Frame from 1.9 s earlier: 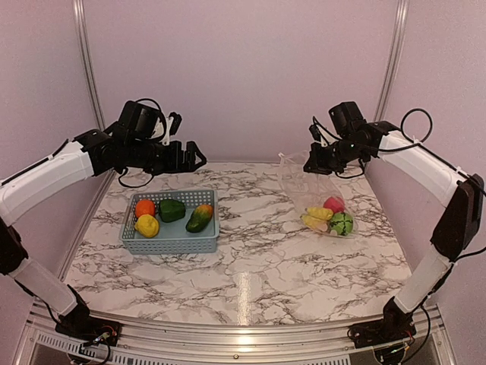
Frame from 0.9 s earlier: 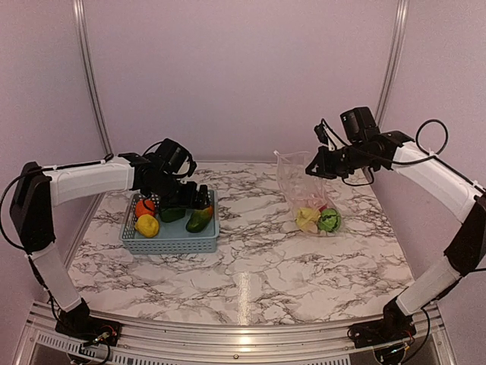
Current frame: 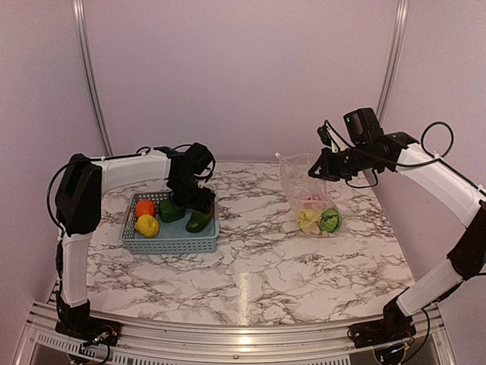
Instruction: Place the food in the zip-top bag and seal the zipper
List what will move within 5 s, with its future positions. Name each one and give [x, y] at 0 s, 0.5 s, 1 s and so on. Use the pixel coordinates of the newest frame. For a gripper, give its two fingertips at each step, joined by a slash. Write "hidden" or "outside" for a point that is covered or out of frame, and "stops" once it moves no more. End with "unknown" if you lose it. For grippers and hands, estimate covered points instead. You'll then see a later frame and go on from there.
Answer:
green and orange mango: [200, 218] [200, 218] [197, 218] [193, 184] [214, 142] [232, 156] [249, 183] [265, 209] [268, 209] [313, 191] [313, 210]
clear zip-top bag: [308, 195] [308, 196] [308, 196] [306, 196] [291, 194] [283, 194] [277, 195] [271, 195] [275, 191] [316, 178] [312, 200]
small toy watermelon: [330, 221] [330, 221] [330, 221] [328, 221] [314, 222] [304, 222] [297, 223] [289, 223] [291, 223] [337, 201] [340, 220]
red apple: [314, 205] [314, 205] [314, 205] [313, 205] [300, 207] [292, 208] [284, 209] [277, 209] [278, 208] [323, 189] [331, 200]
yellow toy banana bunch: [309, 220] [310, 220] [310, 221] [309, 221] [293, 220] [283, 220] [276, 220] [269, 220] [271, 218] [318, 202] [316, 218]
robot's left gripper: [188, 205]/[209, 212] [190, 206]/[210, 212] [192, 212]/[207, 217] [187, 179]/[203, 181] [208, 127]/[224, 126] [240, 116]/[254, 116] [246, 130]/[261, 130] [240, 135]/[267, 136] [221, 114]/[250, 110] [189, 154]/[218, 153] [190, 169]/[220, 169]
robot's right gripper: [309, 174]/[309, 174] [309, 175]/[309, 175] [309, 175]/[309, 175] [304, 174]/[304, 174] [286, 166]/[286, 166] [272, 167]/[272, 167] [271, 160]/[271, 160] [271, 160]/[271, 160] [275, 162]/[275, 162] [329, 138]/[329, 138] [289, 183]/[289, 183]

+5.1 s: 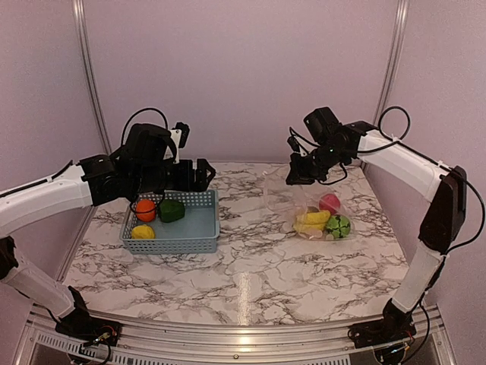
green bell pepper: [171, 210] [171, 210] [171, 210] [171, 210] [171, 210] [173, 210] [181, 224] [188, 226] [191, 226] [176, 214] [175, 213]
robot's left gripper: [184, 172]/[215, 173] [154, 191]/[183, 193] [148, 210]/[174, 215] [149, 203]/[174, 210] [159, 192]/[183, 202] [164, 200]/[187, 210] [169, 211]/[192, 223] [169, 207]/[192, 220] [181, 216]/[200, 228] [160, 209]/[184, 215] [159, 198]/[185, 205]
robot's right gripper: [287, 182]/[287, 182] [287, 184]/[287, 184] [291, 191]/[291, 191] [295, 190]/[295, 190] [295, 193]/[295, 193] [297, 196]/[297, 196] [293, 197]/[293, 197] [289, 194]/[289, 194] [287, 190]/[287, 190] stops

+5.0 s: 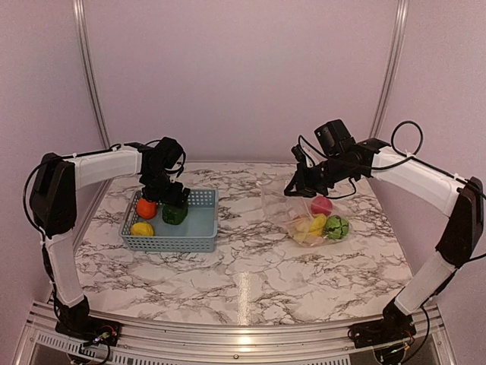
green and orange mango: [305, 224] [305, 224] [304, 224] [301, 224] [294, 224] [292, 224] stops
green bell pepper: [175, 213] [175, 213] [181, 207] [204, 185] [243, 175] [261, 191] [266, 189] [296, 208] [299, 209] stops
clear zip-top bag: [303, 213] [303, 214] [302, 213] [300, 212] [294, 211] [294, 209] [295, 209] [292, 211] [291, 205] stops
small toy watermelon: [336, 227] [336, 227] [336, 228] [333, 229] [325, 232] [324, 232] [324, 232] [320, 236] stops
red apple: [321, 207] [321, 207] [321, 207] [319, 208] [312, 210] [311, 211] [312, 211] [308, 214] stops
yellow toy banana bunch: [310, 229] [310, 230] [309, 230] [306, 230] [297, 230] stops
robot's left gripper: [159, 200]/[184, 207] [157, 212]/[181, 220] [163, 209]/[183, 216] [169, 195]/[187, 201] [225, 175]/[243, 181] [245, 193]/[263, 195] [255, 194]/[275, 188] [258, 183]/[284, 171] [230, 129]/[255, 118] [134, 163]/[166, 158] [126, 190]/[156, 190]
robot's right gripper: [285, 193]/[285, 193] [286, 194]/[286, 194] [286, 194]/[286, 194] [287, 193]/[287, 193] [276, 183]/[276, 183] [274, 183]/[274, 183] [280, 181]/[280, 181] [282, 178]/[282, 178] [286, 176]/[286, 176] [294, 170]/[294, 170] [292, 176]/[292, 176]

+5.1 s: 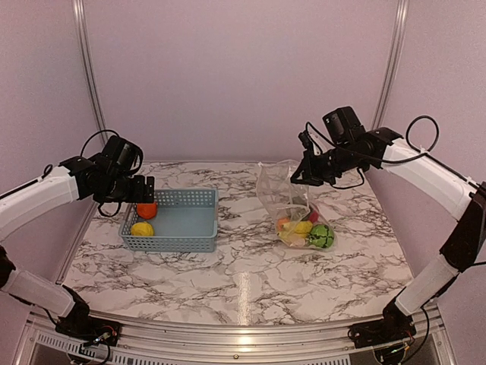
orange fruit: [147, 208] [147, 208] [147, 208] [147, 208] [147, 208] [153, 209] [171, 210] [196, 181] [215, 148] [240, 165] [266, 182]
robot's left gripper: [123, 192]/[153, 192] [129, 197]/[158, 198] [136, 191]/[163, 196] [134, 196]/[160, 203] [135, 200]/[159, 207] [141, 203]/[161, 208] [161, 208]/[180, 213] [184, 168]/[204, 169] [203, 144]/[224, 144] [249, 165]/[269, 170] [254, 175]/[276, 180]
robot's right gripper: [292, 180]/[292, 180] [292, 179]/[292, 179] [292, 179]/[292, 179] [292, 180]/[292, 180] [292, 181]/[292, 181] [292, 183]/[292, 183] [291, 183]/[291, 183] [288, 185]/[288, 185] [283, 179]/[283, 179] [280, 180]/[280, 180] [279, 180]/[279, 180]

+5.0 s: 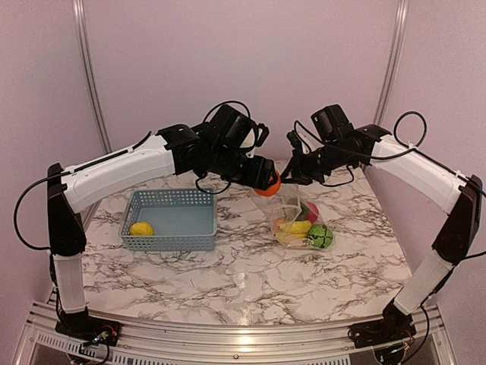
orange fruit: [267, 182] [276, 209] [278, 208] [278, 209] [278, 211] [279, 212] [280, 215] [280, 216] stops
yellow lemon: [141, 231] [141, 231] [141, 231] [141, 231] [141, 231] [141, 231] [141, 231] [145, 230] [149, 229] stops
yellow toy banana bunch: [293, 233] [294, 233] [295, 233] [296, 234] [297, 235] [299, 236] [300, 238] stops
robot's left gripper: [254, 176]/[275, 180] [248, 171]/[280, 174] [222, 132]/[257, 135] [168, 169]/[200, 177] [135, 196]/[164, 201] [120, 213]/[148, 216] [124, 223]/[150, 226] [132, 229]/[157, 230] [136, 228]/[162, 228] [141, 223]/[166, 223] [139, 225]/[165, 233]
robot's right gripper: [280, 180]/[280, 180] [280, 180]/[280, 180] [280, 180]/[280, 180] [280, 180]/[280, 180] [283, 184]/[283, 184] [285, 183]/[285, 183] [290, 189]/[290, 189] [291, 192]/[291, 192] stops

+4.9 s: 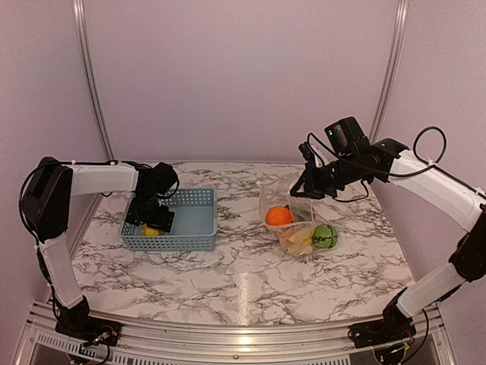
green and orange mango: [292, 235] [291, 235] [293, 233] [284, 235] [273, 237] [275, 234] [276, 232] [278, 227] [275, 223] [266, 226] [263, 224]
green bell pepper: [297, 214] [297, 214] [298, 213] [289, 217] [280, 220] [281, 217] [282, 214] [284, 210] [283, 207] [275, 208] [274, 208]
orange fruit: [279, 218] [278, 218] [281, 216] [273, 215] [263, 217] [265, 215] [267, 212] [269, 209] [269, 207] [259, 207] [260, 202]
yellow lemon: [153, 229] [153, 228] [159, 223] [199, 169] [236, 143] [269, 149] [281, 164] [280, 181] [281, 219] [274, 219] [275, 213]
clear zip-top bag: [294, 215] [294, 215] [295, 212] [289, 210] [282, 211] [283, 207] [284, 206] [286, 203] [285, 200] [277, 201] [274, 195]
small toy watermelon: [324, 236] [325, 236] [326, 237] [316, 244] [304, 251] [306, 246] [308, 242] [310, 236] [310, 230] [299, 234] [289, 237]
red apple: [306, 214] [306, 215] [307, 215] [300, 223] [291, 231] [292, 228] [293, 224] [295, 219] [296, 214] [287, 217] [282, 220]
yellow toy banana bunch: [300, 240] [301, 240] [303, 238] [296, 241] [284, 243] [287, 239] [289, 236] [292, 232] [292, 231] [282, 234] [274, 234]
robot's left gripper: [138, 224]/[165, 230] [142, 227]/[164, 235] [150, 222]/[169, 228] [190, 169]/[211, 171] [227, 131]/[245, 126] [261, 158]/[279, 153] [270, 168]/[290, 162] [264, 177]/[293, 170] [237, 130]/[269, 124] [233, 183]/[251, 182] [248, 166]/[248, 166]
robot's right gripper: [291, 193]/[291, 193] [288, 193]/[288, 193] [292, 188]/[292, 188] [298, 172]/[298, 172] [292, 174]/[292, 174] [289, 169]/[289, 169] [291, 167]/[291, 167] [293, 165]/[293, 165] [287, 166]/[287, 166] [282, 167]/[282, 167] [284, 158]/[292, 158]

